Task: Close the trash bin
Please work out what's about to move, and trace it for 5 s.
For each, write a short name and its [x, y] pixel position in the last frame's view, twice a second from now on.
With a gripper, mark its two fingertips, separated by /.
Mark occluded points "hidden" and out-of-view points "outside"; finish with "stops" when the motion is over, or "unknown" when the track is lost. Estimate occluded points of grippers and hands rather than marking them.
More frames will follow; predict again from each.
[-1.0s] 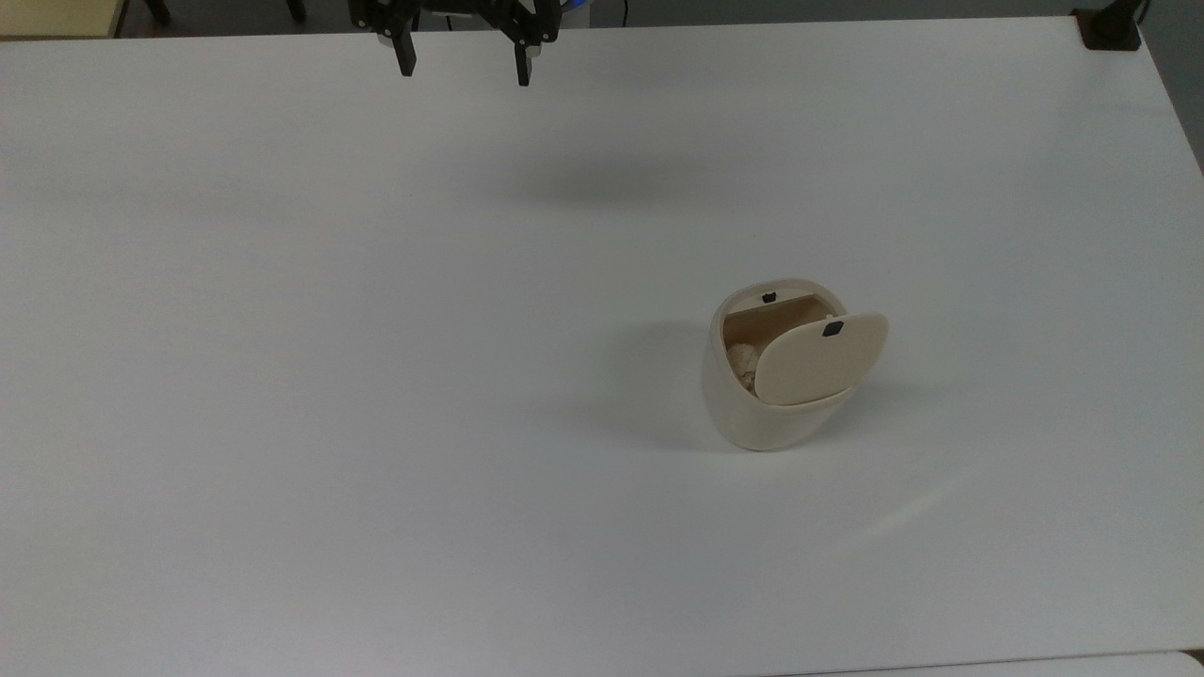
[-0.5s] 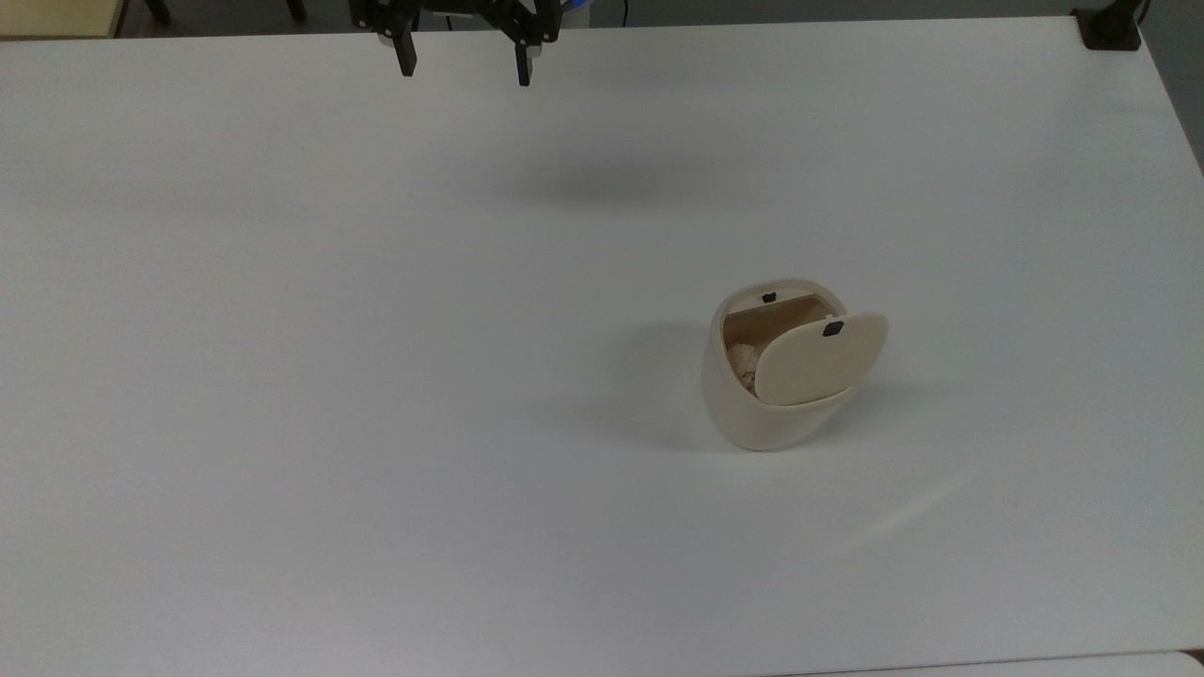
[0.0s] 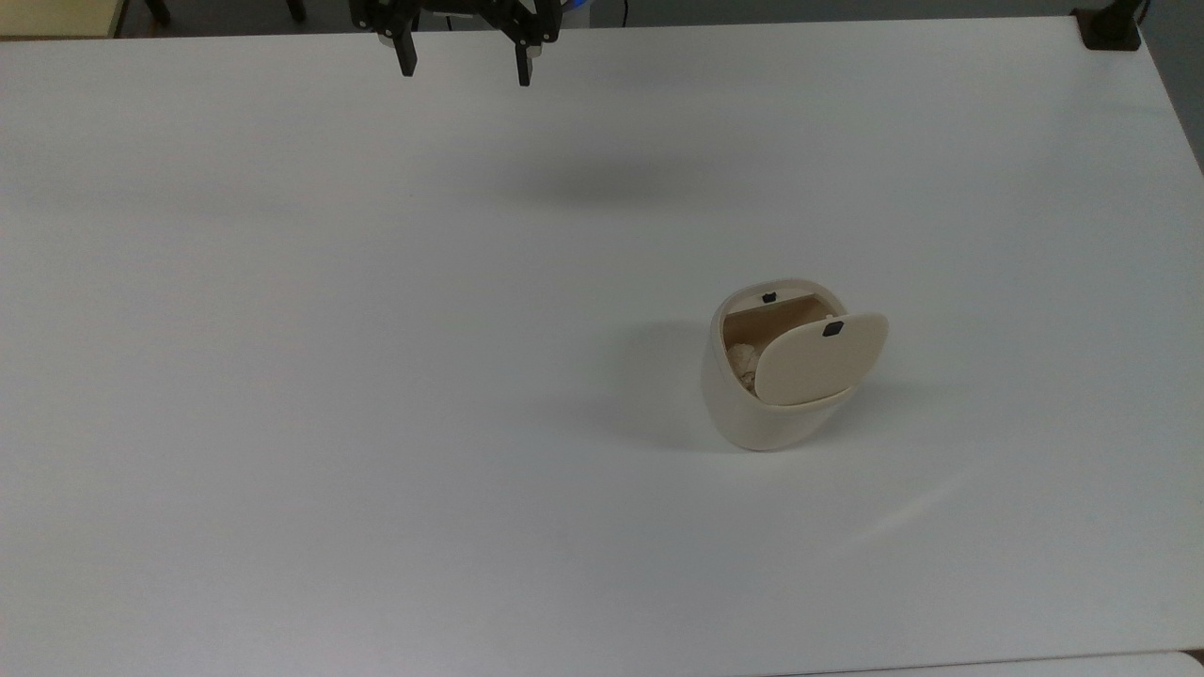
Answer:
beige trash bin lid: [820, 359] [820, 359] [820, 359] [820, 359] [820, 359] [820, 359] [820, 359] [820, 359] [820, 359] [812, 351] [800, 343]
gripper: [417, 71]/[522, 80] [428, 63]/[533, 72] [511, 71]/[609, 99] [639, 128]/[708, 176] [755, 236]/[772, 246] [815, 302]/[816, 303] [836, 332]/[837, 332] [828, 344]/[829, 344] [831, 344]/[832, 344] [819, 339]/[819, 340] [802, 318]/[803, 319]

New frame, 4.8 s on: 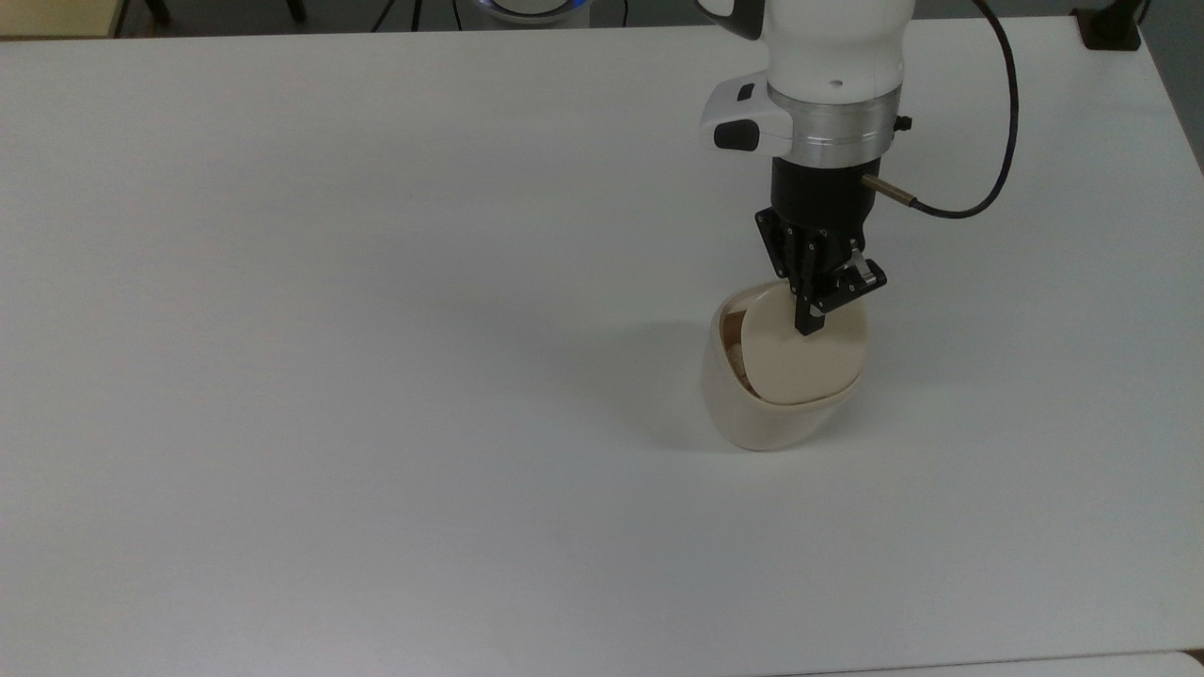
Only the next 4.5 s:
gripper: [809, 330]/[810, 331] [795, 316]/[795, 317] [788, 316]/[789, 316] [774, 298]/[775, 299] [698, 187]/[698, 188] [576, 73]/[577, 74] [486, 36]/[487, 36] [444, 61]/[458, 63] [329, 12]/[427, 32] [370, 18]/[474, 30]

